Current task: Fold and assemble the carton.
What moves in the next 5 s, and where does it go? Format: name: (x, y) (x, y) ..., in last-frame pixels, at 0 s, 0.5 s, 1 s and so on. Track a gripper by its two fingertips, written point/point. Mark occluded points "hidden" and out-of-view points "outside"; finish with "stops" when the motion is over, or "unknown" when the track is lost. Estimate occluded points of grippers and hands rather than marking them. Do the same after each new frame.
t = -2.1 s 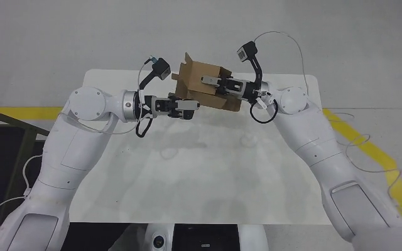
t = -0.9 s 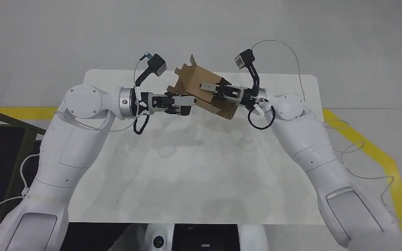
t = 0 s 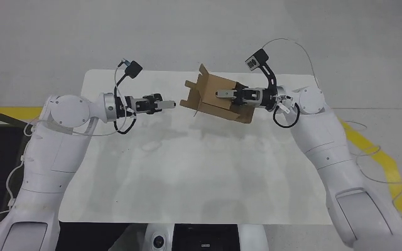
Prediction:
brown cardboard carton: (218, 96) (217, 93) (213, 94) (211, 96) (210, 98) (206, 99) (211, 90) (216, 79) (210, 87) (203, 97) (203, 97)
robot's left gripper: (163, 103)/(175, 105) (166, 102)/(180, 100) (164, 97)/(175, 92) (168, 101)/(180, 95) (176, 102)/(189, 99) (175, 101)/(187, 96) (173, 99)/(185, 94) (175, 108)/(188, 105) (173, 103)/(186, 99) stops
robot's right gripper: (215, 94)/(215, 94) (214, 93)/(214, 93) (211, 95)/(211, 95) (208, 94)/(208, 94) (203, 96)/(202, 96) (199, 101)/(199, 101) (204, 94)/(204, 94) (214, 73)/(214, 73) (205, 86)/(205, 86) (197, 99)/(196, 99) (197, 99)/(197, 99)

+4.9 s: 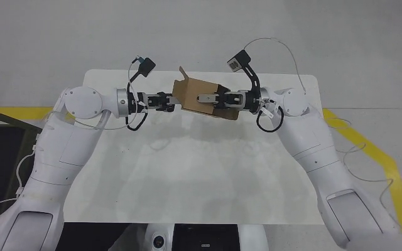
brown cardboard carton: (203, 97) (204, 101) (206, 114) (200, 126) (201, 118) (203, 110) (203, 109) (207, 106) stops
robot's left gripper: (175, 103)/(187, 100) (175, 104)/(188, 101) (162, 96)/(173, 89) (164, 99)/(177, 93) (169, 102)/(181, 97) (174, 106)/(187, 103) (176, 105)/(189, 102) (172, 103)/(184, 99) (166, 98)/(176, 95) (165, 96)/(183, 97) (159, 100)/(178, 102)
robot's right gripper: (197, 98)/(197, 98) (198, 99)/(198, 99) (200, 120)/(200, 120) (194, 130)/(194, 130) (199, 115)/(199, 115) (197, 110)/(197, 110) (195, 113)/(195, 113) (199, 109)/(199, 109) stops

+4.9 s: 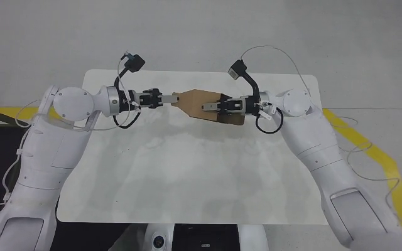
brown cardboard carton: (207, 106) (203, 110) (205, 110) (202, 113) (202, 112) (203, 110) (202, 110) (201, 110) (200, 110) (208, 113) (212, 125)
robot's left gripper: (160, 98)/(178, 99) (161, 103)/(180, 105) (166, 104)/(184, 106) (170, 108)/(186, 108) (172, 108)/(187, 108) (174, 110)/(187, 109) (174, 110)/(184, 106) (177, 110)/(186, 106) (178, 110)/(188, 107) (166, 106)/(178, 103) (160, 103)/(177, 121)
robot's right gripper: (201, 107)/(201, 107) (196, 112)/(196, 112) (194, 111)/(194, 111) (192, 114)/(192, 114) (191, 113)/(191, 113) (195, 109)/(195, 109) (194, 110)/(194, 110) (193, 110)/(193, 110) (192, 110)/(192, 110) (198, 112)/(198, 112) (202, 126)/(202, 126)

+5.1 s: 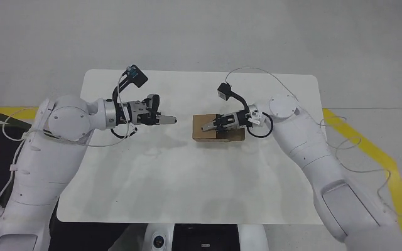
brown cardboard carton: (212, 128) (211, 131) (211, 132) (211, 132) (211, 132) (211, 132) (211, 132) (211, 132) (209, 136) stops
robot's left gripper: (159, 102)/(176, 122) (155, 101)/(175, 125) (156, 104)/(179, 130) (172, 110)/(190, 144) (170, 102)/(191, 137) (173, 108)/(191, 144) (181, 114)/(196, 150) (185, 116)/(200, 151) (191, 118)/(203, 153) stops
robot's right gripper: (201, 129)/(201, 129) (201, 124)/(208, 131) (214, 118)/(216, 125) (223, 124)/(219, 125) (225, 126)/(221, 126) (227, 131)/(227, 132) (227, 132)/(227, 133) (225, 136)/(226, 140) (220, 134)/(219, 140) (222, 131)/(222, 137) (220, 144)/(220, 149)

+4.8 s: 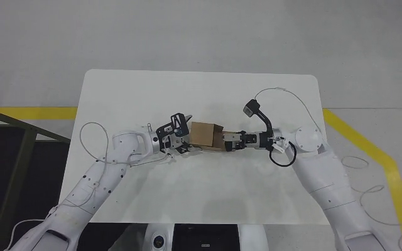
robot's left gripper: (190, 116)/(202, 151) (191, 115)/(202, 151) (193, 117)/(204, 153) (195, 119)/(204, 155) (195, 120)/(204, 156) (194, 120)/(204, 155) (194, 120)/(203, 156) stops
robot's right gripper: (224, 137)/(222, 143) (218, 146)/(220, 151) (218, 137)/(217, 145) (209, 133)/(209, 142) (212, 130)/(210, 139) (224, 130)/(223, 138) (221, 128)/(222, 132) (215, 136)/(214, 140) (211, 133)/(210, 142) (208, 131)/(207, 141) (210, 128)/(209, 138)

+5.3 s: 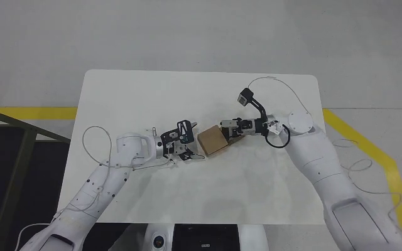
brown cardboard carton: (217, 139) (217, 139) (217, 139) (217, 139) (213, 140) (208, 141) (205, 141) (204, 141) (206, 139) stops
robot's left gripper: (195, 123)/(204, 159) (195, 122)/(204, 158) (196, 122)/(205, 159) (197, 121)/(206, 158) (197, 122)/(206, 158) (195, 122)/(204, 158) (192, 121)/(200, 157) (192, 124)/(199, 160) (192, 121)/(201, 157) (188, 119)/(198, 154) (188, 117)/(198, 152)
robot's right gripper: (222, 123)/(219, 133) (224, 123)/(223, 131) (238, 131)/(236, 137) (230, 135)/(229, 142) (220, 134)/(218, 140) (210, 133)/(209, 141) (206, 137)/(206, 145) (205, 134)/(205, 143) (209, 132)/(210, 138) (227, 132)/(232, 135) (227, 135)/(233, 139)

